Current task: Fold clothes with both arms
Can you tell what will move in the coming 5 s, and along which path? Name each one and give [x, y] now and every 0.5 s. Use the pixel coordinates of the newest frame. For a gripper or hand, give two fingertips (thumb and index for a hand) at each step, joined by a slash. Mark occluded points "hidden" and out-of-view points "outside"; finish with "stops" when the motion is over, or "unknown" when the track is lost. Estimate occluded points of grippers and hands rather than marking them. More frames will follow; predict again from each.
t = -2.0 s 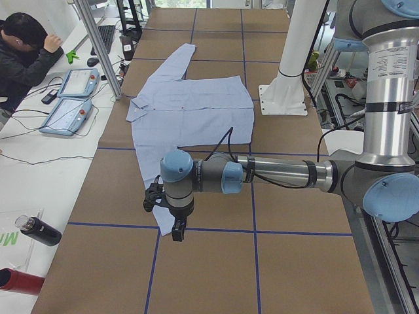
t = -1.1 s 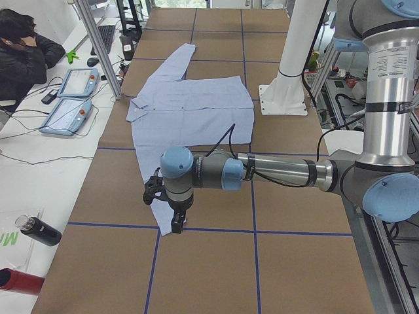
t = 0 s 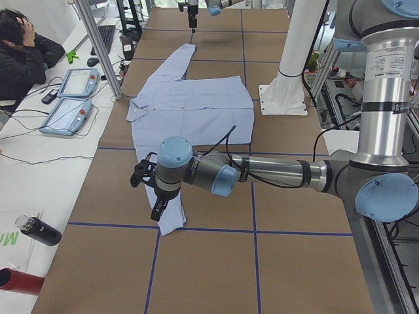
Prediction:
person's hand: [22, 27]/[18, 18] [23, 28]/[20, 19] [24, 29]/[21, 19] [26, 30]/[23, 19] [25, 30]/[25, 21] [24, 31]/[27, 26] [22, 31]/[29, 31] [30, 32]/[39, 35] [44, 34]/[52, 38] [51, 34]/[60, 40] [51, 34]/[59, 40]
robot's right gripper: [195, 33]/[192, 28] [193, 45]/[191, 40] [194, 50]/[192, 45] [194, 51]/[193, 46] [194, 50]/[193, 46] [193, 49]/[192, 44] [193, 49]/[193, 45] [193, 49]/[193, 46] [190, 46]/[190, 46] [184, 40]/[184, 40] [172, 38]/[172, 37]

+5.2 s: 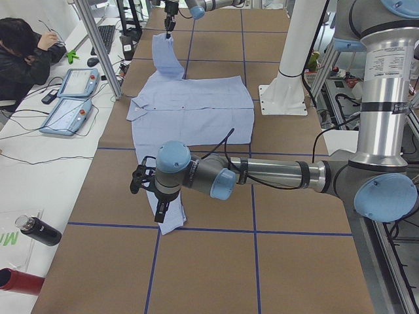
robot's left gripper: [160, 218]/[167, 195] [160, 220]/[167, 197] [161, 222]/[167, 199] [160, 222]/[167, 198] [158, 220]/[164, 197] [155, 220]/[162, 197] [154, 219]/[161, 196] [152, 219]/[159, 196] [150, 218]/[158, 195] [148, 217]/[153, 194] [157, 222]/[159, 200]
robot's right gripper: [169, 40]/[168, 39] [162, 60]/[162, 60] [162, 81]/[162, 81] [165, 94]/[165, 93] [169, 101]/[167, 98] [172, 103]/[166, 94] [167, 107]/[162, 97] [168, 111]/[167, 102] [167, 112]/[168, 104] [164, 108]/[165, 100] [166, 89]/[169, 80]

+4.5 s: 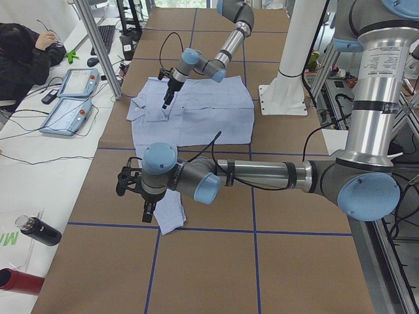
light blue shirt: [185, 127] [185, 127] [185, 127] [185, 127] [185, 127] [185, 127] [185, 127] [185, 127] [185, 126] [185, 123] [185, 118]
person's hand: [48, 32]/[56, 37] [45, 31]/[53, 36] [43, 30]/[50, 35] [41, 29]/[48, 34] stops
robot's left gripper: [148, 217]/[154, 193] [156, 222]/[158, 199] [167, 230]/[166, 210] [172, 231]/[170, 212] [175, 230]/[174, 214] [176, 230]/[175, 215] [177, 231]/[176, 218] [176, 228]/[176, 219] [174, 220]/[174, 219] [168, 185]/[168, 185] [150, 134]/[150, 134]
robot's right gripper: [164, 109]/[165, 101] [166, 91]/[168, 82] [174, 67]/[177, 58] [180, 53]/[180, 44] [180, 52]/[180, 43] [179, 52]/[180, 43] [179, 52]/[180, 43] [179, 51]/[180, 43] [178, 51]/[179, 42] [179, 50]/[180, 41] [180, 45]/[182, 37]

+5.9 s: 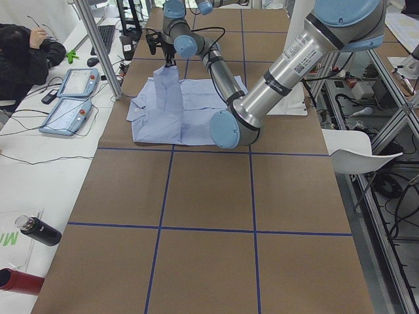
person's hand: [40, 29]/[46, 33] [42, 29]/[49, 34] [37, 29]/[45, 31] [28, 28]/[36, 25] [20, 29]/[26, 24] [12, 30]/[17, 24] [6, 31]/[10, 23] [6, 29]/[7, 20] stops
robot's left gripper: [167, 67]/[167, 67] [169, 66]/[169, 66] [182, 73]/[182, 72] [199, 77]/[198, 75] [202, 79]/[199, 67] [187, 83]/[184, 68] [163, 94]/[162, 81] [147, 110]/[146, 99] [140, 120]/[139, 111] [146, 127]/[145, 119] [147, 130]/[146, 123]

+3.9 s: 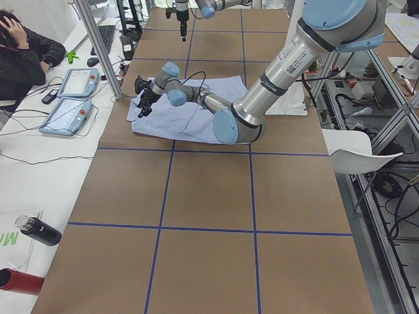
robot's left gripper: [140, 117]/[139, 108] [144, 126]/[144, 118] [147, 129]/[147, 123] [146, 129]/[146, 125] [146, 128]/[146, 124] [146, 128]/[146, 124] [148, 128]/[148, 124] [148, 127]/[148, 127] [146, 127]/[146, 127] [138, 132]/[138, 132] [136, 143]/[136, 143]

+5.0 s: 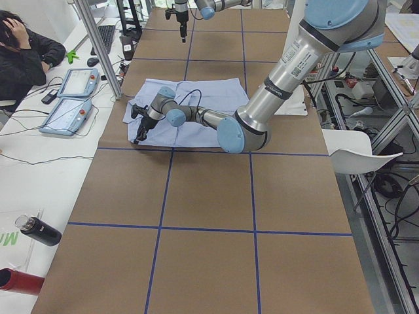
robot's left gripper: [136, 143]/[136, 143] [136, 145]/[136, 144] [132, 147]/[133, 139] [144, 143]/[146, 132] [179, 136]/[181, 121] [205, 136]/[205, 118] [218, 133]/[216, 116] [221, 130]/[219, 113] stops
robot's right gripper: [185, 43]/[186, 37] [185, 43]/[186, 37] [185, 43]/[186, 37] [188, 39]/[189, 34] [200, 39]/[201, 34] [217, 50]/[217, 45] [229, 64]/[229, 57] [232, 77]/[232, 70] [234, 80]/[234, 72] [236, 82]/[236, 75] [236, 82]/[236, 77]

